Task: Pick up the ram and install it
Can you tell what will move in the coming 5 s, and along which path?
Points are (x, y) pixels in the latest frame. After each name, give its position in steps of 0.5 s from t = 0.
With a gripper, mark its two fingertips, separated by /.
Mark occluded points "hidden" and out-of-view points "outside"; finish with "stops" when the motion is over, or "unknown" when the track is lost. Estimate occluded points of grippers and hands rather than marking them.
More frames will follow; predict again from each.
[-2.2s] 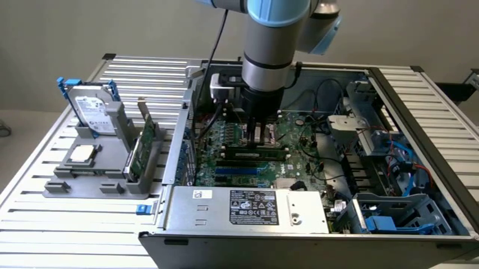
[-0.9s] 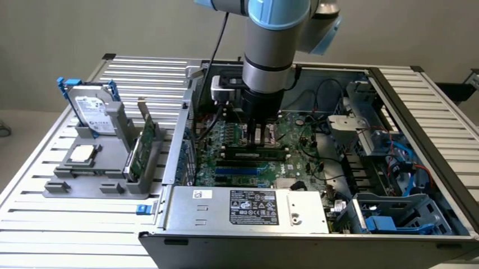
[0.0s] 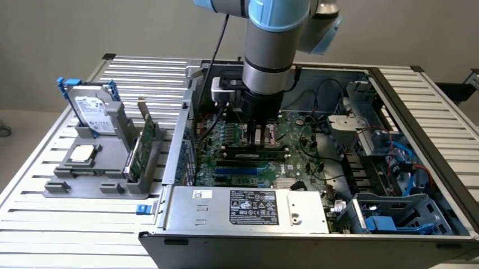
gripper: (251, 149)/(251, 149) (252, 143)/(252, 143) (260, 139)/(260, 139) (264, 137)/(264, 137) stops

